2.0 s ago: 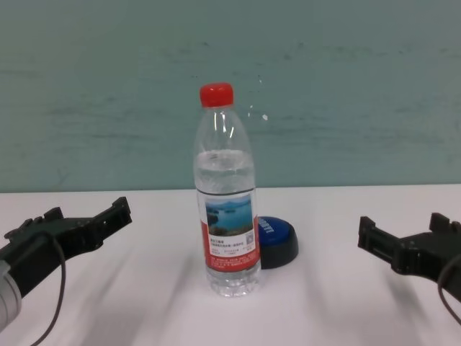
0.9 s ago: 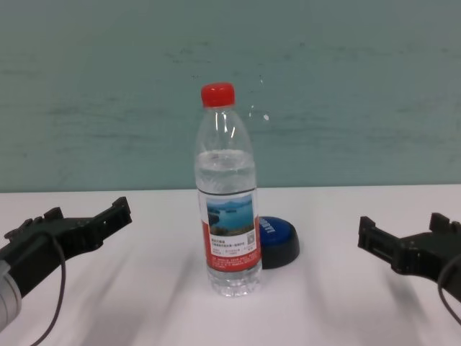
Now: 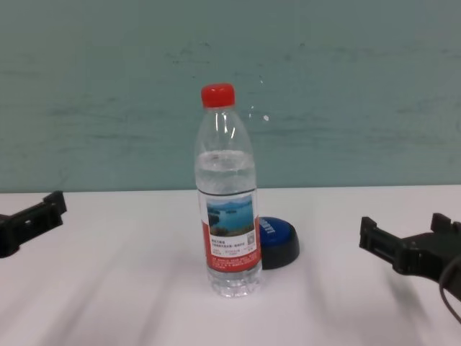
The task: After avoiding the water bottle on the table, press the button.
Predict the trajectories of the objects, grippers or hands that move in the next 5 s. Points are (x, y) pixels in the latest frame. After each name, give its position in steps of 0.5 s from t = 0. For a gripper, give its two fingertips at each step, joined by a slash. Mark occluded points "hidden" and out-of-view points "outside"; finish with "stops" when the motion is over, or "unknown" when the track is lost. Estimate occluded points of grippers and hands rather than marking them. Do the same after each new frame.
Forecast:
robot's left gripper: outside/(45, 188) (16, 148)/(89, 176) (78, 170)/(145, 203) (89, 196)/(152, 231) (90, 202)/(153, 236) (92, 202)/(154, 237) (88, 200)/(151, 236) (51, 197)/(116, 235) outside/(60, 232) outside/(43, 211) (15, 155)/(70, 189)

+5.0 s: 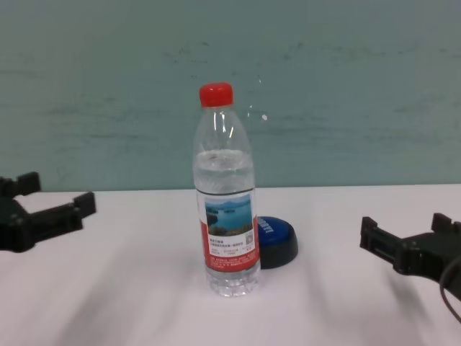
robot's left gripper: (15, 155)/(70, 189) (59, 147)/(108, 178) (86, 143)/(133, 172) (79, 150)/(124, 179) (79, 148)/(122, 178) (102, 140)/(143, 168) (123, 135)/(162, 163) (140, 128)/(179, 156) (152, 127)/(190, 155) (156, 131)/(194, 160) (142, 129)/(180, 158)

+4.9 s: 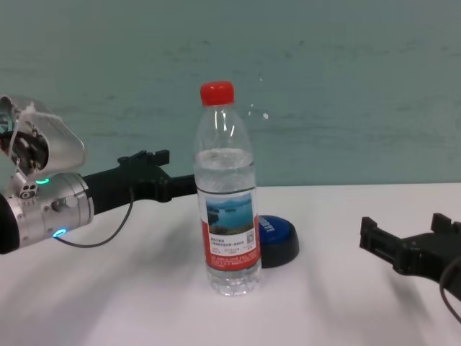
robot's left gripper: (148, 131)/(186, 160) (95, 122)/(137, 151) (22, 109)/(72, 143) outside/(59, 143) (36, 122)/(103, 158) (91, 147)/(158, 184) (92, 178)/(164, 215) (62, 199)/(136, 233) (45, 212)/(119, 240) (41, 216)/(116, 242) (42, 216)/(117, 242)

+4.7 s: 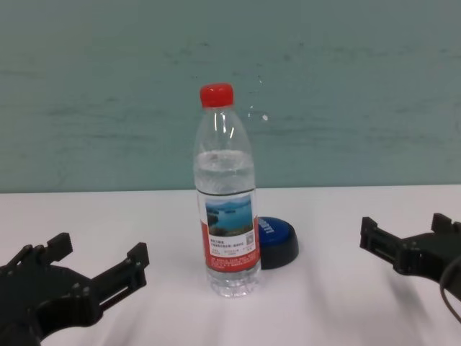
robot's right gripper: (362, 210)/(428, 209) (362, 207)/(429, 205) (365, 171)/(432, 167) (356, 151)/(422, 141) (344, 180)/(409, 164) (325, 245)/(387, 220) (328, 282)/(388, 246) (358, 257)/(418, 224) (383, 243)/(442, 213) (400, 242)/(459, 213) (401, 248)/(459, 219)

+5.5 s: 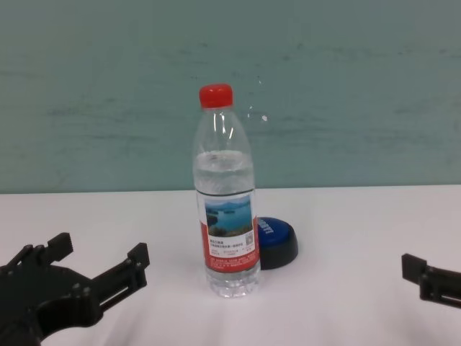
robot's right gripper: (400, 250)/(458, 220) (400, 248)/(459, 218) (401, 218)/(459, 188) (398, 161)/(454, 132) (386, 136)/(437, 117) (380, 155)/(427, 143) (384, 181)/(429, 168) (382, 190)/(428, 176) (379, 166)/(423, 154) (363, 144)/(404, 135) (341, 148)/(380, 140)

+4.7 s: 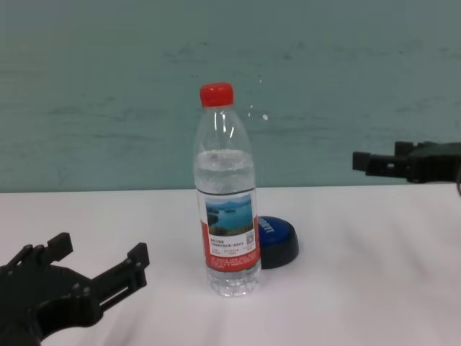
robot's right gripper: (354, 144)/(394, 136) (333, 149)/(372, 141) (311, 149)/(349, 140) (291, 152)/(329, 141) (279, 153)/(317, 141) (271, 157)/(308, 145) (265, 170)/(302, 157) (261, 184)/(297, 170) (260, 197)/(296, 183) (263, 207)/(299, 193) (263, 199)/(299, 184)

